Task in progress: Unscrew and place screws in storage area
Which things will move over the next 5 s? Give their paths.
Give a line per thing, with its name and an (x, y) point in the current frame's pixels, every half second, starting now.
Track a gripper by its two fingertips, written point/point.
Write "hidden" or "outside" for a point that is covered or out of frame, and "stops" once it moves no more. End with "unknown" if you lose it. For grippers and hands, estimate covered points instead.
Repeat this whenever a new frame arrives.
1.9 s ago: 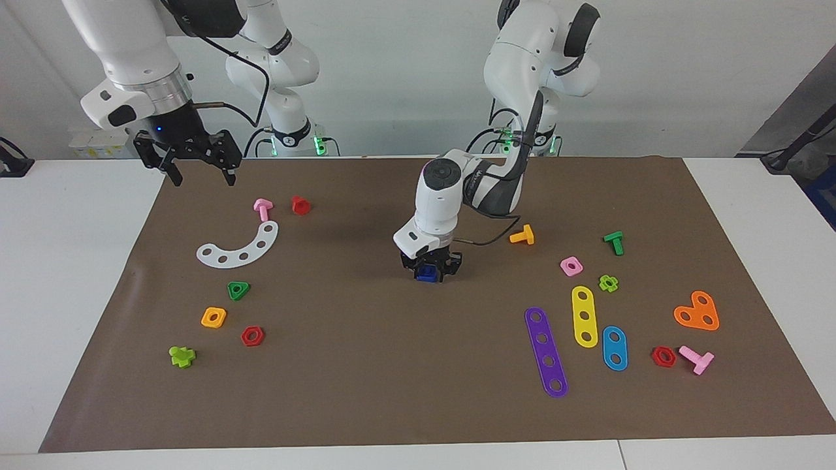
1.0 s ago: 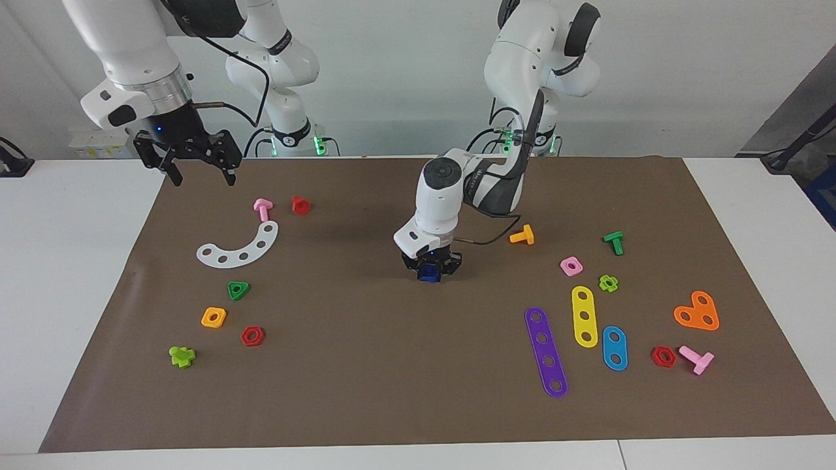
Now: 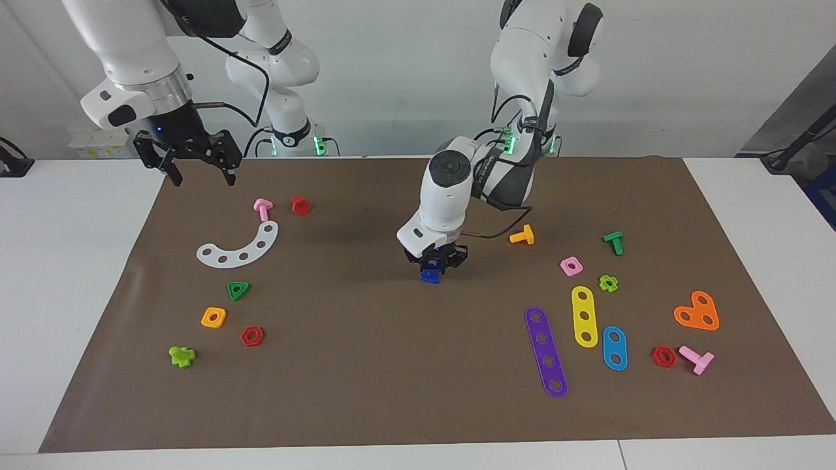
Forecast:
blue square nut: (434, 264) (476, 278) (521, 284) stops
blue triangular-head screw: (430, 274) (430, 274) (430, 274) (430, 274) (430, 274) (430, 274) (430, 274) (430, 274) (430, 275) (417, 277) (334, 278)
robot's left gripper: (423, 269)/(441, 271) (459, 279)/(478, 282) (514, 285)/(532, 292) (522, 278)/(547, 290) (581, 248)/(621, 261) (635, 180)/(682, 184) (631, 174)/(676, 174) stops
robot's right gripper: (180, 182)/(229, 182) (180, 182)/(229, 182) (182, 181)/(231, 181) (265, 200)/(311, 196) (381, 237)/(421, 234) (418, 270)/(452, 266) (419, 274)/(441, 272) (420, 273)/(438, 271) (424, 273)/(436, 272) (423, 276)/(430, 275) (317, 272)/(326, 272)

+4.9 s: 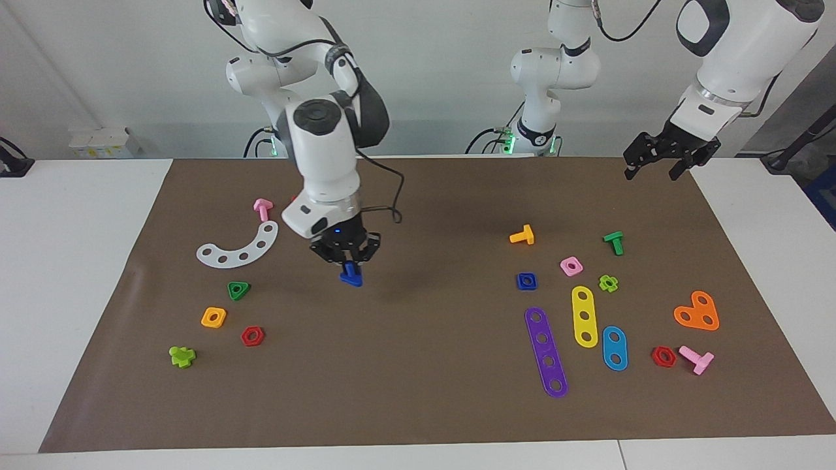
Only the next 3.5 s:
blue triangular-head screw: (351, 275) (274, 289) (270, 294) stops
robot's right gripper: (341, 272)/(349, 271) (264, 287)/(272, 287) (267, 290)/(275, 289) (254, 289)/(277, 288) (214, 265)/(257, 265) (176, 175)/(222, 178) (167, 162)/(214, 164) (165, 164)/(213, 167)

